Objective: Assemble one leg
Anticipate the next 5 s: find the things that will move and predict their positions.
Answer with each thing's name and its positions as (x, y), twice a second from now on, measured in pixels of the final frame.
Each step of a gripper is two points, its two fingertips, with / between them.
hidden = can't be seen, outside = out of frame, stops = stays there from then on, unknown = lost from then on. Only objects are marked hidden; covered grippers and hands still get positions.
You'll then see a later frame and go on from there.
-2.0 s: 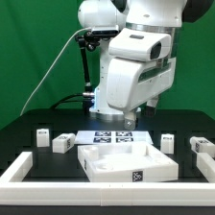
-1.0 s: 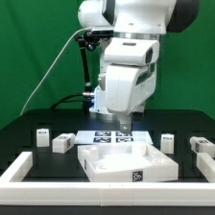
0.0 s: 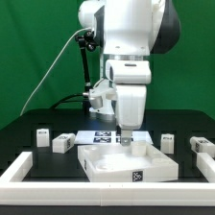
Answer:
white square tabletop: (126, 162) (126, 162) (126, 162) (126, 162) (126, 162) (125, 162) (123, 162) (132, 164) (154, 168) (166, 170) (166, 170)
gripper: (124, 144)/(120, 135) (126, 145)/(119, 135) (123, 144)/(117, 134) (122, 146)/(115, 135) (114, 156)/(108, 144) (109, 153)/(106, 147) (108, 151)/(107, 150) (115, 152)/(114, 150) (140, 158)/(140, 157) (151, 159)/(151, 158) (152, 163)/(149, 155)

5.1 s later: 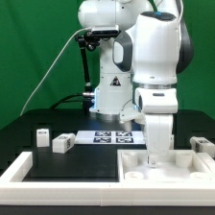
gripper: (152, 163)/(149, 155) (153, 165)/(148, 153) (161, 141)/(159, 133) (163, 136)/(166, 129) (171, 135)/(193, 131) (181, 133)/(208, 130) (185, 131)/(211, 130) (183, 135)/(208, 134) (188, 138)/(213, 137) (189, 144)/(213, 143) (193, 146)/(208, 145)

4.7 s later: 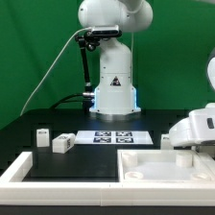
white table leg with tags: (203, 146) (200, 143) (197, 140) (196, 133) (194, 124) (194, 117) (197, 119) (200, 133) (202, 141) (202, 147) (204, 154)
gripper: (189, 146)/(213, 145) (195, 146)/(206, 145) (194, 143)/(205, 143) (180, 105)/(192, 105) (183, 107)/(195, 107) (184, 114)/(198, 112) (188, 116)/(202, 115) (192, 129)/(206, 128) (194, 136)/(207, 134) (194, 146)/(208, 145) (196, 154)/(209, 153)

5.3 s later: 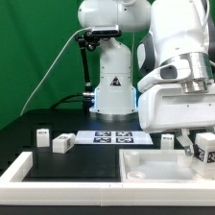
white table leg with tags: (204, 158) (202, 158) (200, 157) (200, 157) (200, 157) (200, 157) (200, 157) (202, 157) (205, 157) (205, 158) (203, 158)
gripper: (196, 155)/(210, 154) (195, 155)/(209, 153) (186, 156)/outside (187, 149)/outside (186, 144)/outside (184, 149)/(213, 142) (187, 152)/(211, 146) (192, 150)/(207, 147) (196, 149)/(213, 150) (200, 147)/outside (196, 146)/outside

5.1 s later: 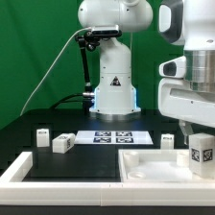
white table leg with tags: (202, 158) (202, 158) (202, 158) (203, 158) (204, 158) (205, 159) (205, 160) stops
gripper: (193, 146)/outside (189, 148)/outside (188, 152)/outside (193, 152)/(213, 149) (196, 151)/(213, 151) (198, 151)/(213, 155) (196, 149)/outside (191, 149)/outside (190, 151)/outside (193, 153)/outside (199, 153)/outside

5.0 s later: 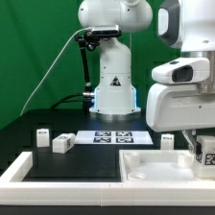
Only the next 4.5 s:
gripper: (199, 153)/outside (198, 152)/outside (199, 152)/(213, 155) (201, 151)/(213, 156) (193, 150)/outside (191, 152)/outside (188, 155)/outside (196, 155)/outside (195, 155)/(213, 155) (195, 154)/(209, 156)

